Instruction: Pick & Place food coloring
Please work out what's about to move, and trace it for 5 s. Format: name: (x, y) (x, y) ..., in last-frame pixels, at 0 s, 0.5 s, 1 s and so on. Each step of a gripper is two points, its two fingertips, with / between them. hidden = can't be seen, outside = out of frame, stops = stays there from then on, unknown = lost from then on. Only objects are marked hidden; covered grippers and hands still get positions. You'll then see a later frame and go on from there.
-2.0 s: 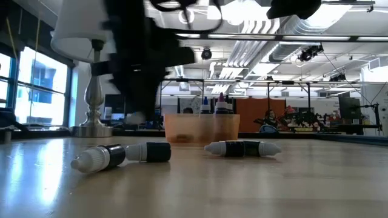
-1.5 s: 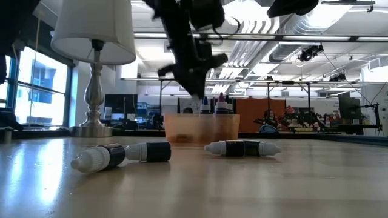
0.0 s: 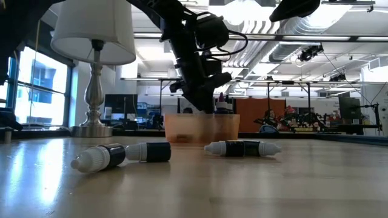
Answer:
dark food coloring bottle with white cap: (261, 148) (261, 148) (261, 148) (261, 148) (258, 148) (217, 106) (190, 108) (190, 138) stops
dark food coloring bottle with white cap: (226, 148) (226, 148) (226, 148) (226, 148) (223, 148) (217, 148) (216, 148) (218, 148) (218, 149) (215, 150) (212, 151)
robot's left gripper: (207, 114)/(211, 114) (196, 107)/(203, 106) (165, 57)/(171, 56) (146, 16)/(149, 12) (132, 39)/(137, 39) (133, 44)/(138, 44) (137, 42)/(142, 42) (138, 41)/(143, 41) (117, 63)/(120, 60) (126, 60)/(131, 55) (125, 61)/(130, 57)
robot's right gripper: (278, 11)/(271, 17) (285, 16)/(277, 23) (262, 75)/(259, 78) (256, 126)/(257, 127) (254, 160)/(256, 156) (195, 71)/(198, 71) (191, 100)/(195, 98) (183, 65)/(187, 66) (214, 81)/(220, 85) (207, 141)/(216, 142) (205, 128)/(209, 129)

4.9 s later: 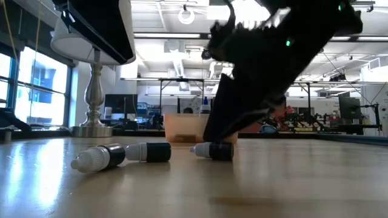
dark food coloring bottle with white cap: (213, 151) (210, 151) (201, 148) (201, 145) (203, 129) (204, 113) hidden hidden hidden hidden hidden
red-labeled food coloring bottle: (99, 158) (99, 158) (99, 158) (99, 158) (99, 158) (99, 158) (99, 158) (99, 158) (99, 158) (96, 158) (80, 159)
robot's left gripper: (125, 61)/(130, 57) (124, 61)/(129, 57) (124, 61)/(129, 57) (125, 61)/(129, 57) (126, 60)/(130, 57) (126, 61)/(130, 57) (124, 62)/(128, 58) (127, 70)/(131, 61) (163, 110)/(167, 103) (157, 126)/(158, 124) (151, 163)/(152, 169)
robot's right gripper: (206, 139)/(211, 138) (218, 113)/(214, 113) (205, 158)/(203, 151) (196, 149)/(198, 146) (197, 56)/(200, 56) (197, 107)/(200, 105) (182, 84)/(189, 84) (217, 35)/(217, 45) (264, 52)/(263, 59) (270, 55)/(268, 63) (277, 55)/(273, 64)

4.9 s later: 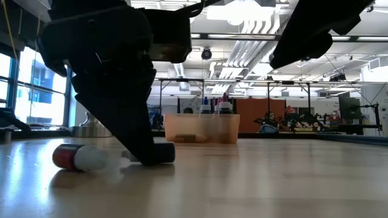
red-labeled food coloring bottle: (81, 158) (73, 161) (73, 161) (73, 161) (73, 161) (73, 161) (73, 161) (73, 161) (73, 161) (96, 156) (101, 155)
robot's left gripper: (151, 163)/(152, 168) (156, 164)/(156, 167) (184, 84)/(188, 86) (180, 101)/(183, 102) (189, 112)/(194, 113) (157, 90)/(162, 90) (88, 51)/(93, 48) (55, 57)/(75, 45) (63, 126)/(90, 119) (74, 140)/(102, 134) (81, 135)/(103, 132)
robot's right gripper: (275, 55)/(271, 64) (279, 56)/(275, 65) (287, 57)/(280, 67) (318, 70)/(306, 80) (317, 70)/(306, 80) (317, 70)/(307, 80) (313, 68)/(304, 79) (294, 75)/(286, 81) (274, 80)/(269, 85) (256, 76)/(253, 82) (257, 75)/(251, 82)

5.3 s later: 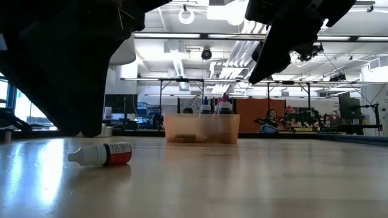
red-labeled food coloring bottle: (101, 154) (101, 154) (101, 154) (101, 154) (139, 131) (177, 109) hidden hidden hidden hidden hidden
robot's left gripper: (76, 133)/(94, 133) (108, 133)/(125, 133) (96, 168)/(113, 171) (110, 166)/(127, 168) (128, 158)/(134, 159) (174, 98)/(179, 99) (193, 106)/(200, 106) (173, 81)/(182, 82) outside (84, 34)/(82, 28) (90, 23)/(84, 14)
robot's right gripper: (255, 74)/(250, 81) (255, 73)/(250, 80) (255, 73)/(250, 80) (255, 73)/(250, 81) (263, 74)/(257, 82) (281, 34)/(278, 40) (293, 39)/(291, 43) (300, 46)/(299, 49) (322, 35)/(320, 38) (341, 18)/(330, 24) outside

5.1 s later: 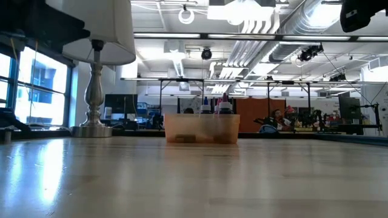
robot's left gripper: (89, 30)/(84, 22) (90, 49)/(85, 43) (89, 52)/(81, 47) stops
robot's right gripper: outside (377, 3)/(353, 12) (362, 21)/(343, 29) stops

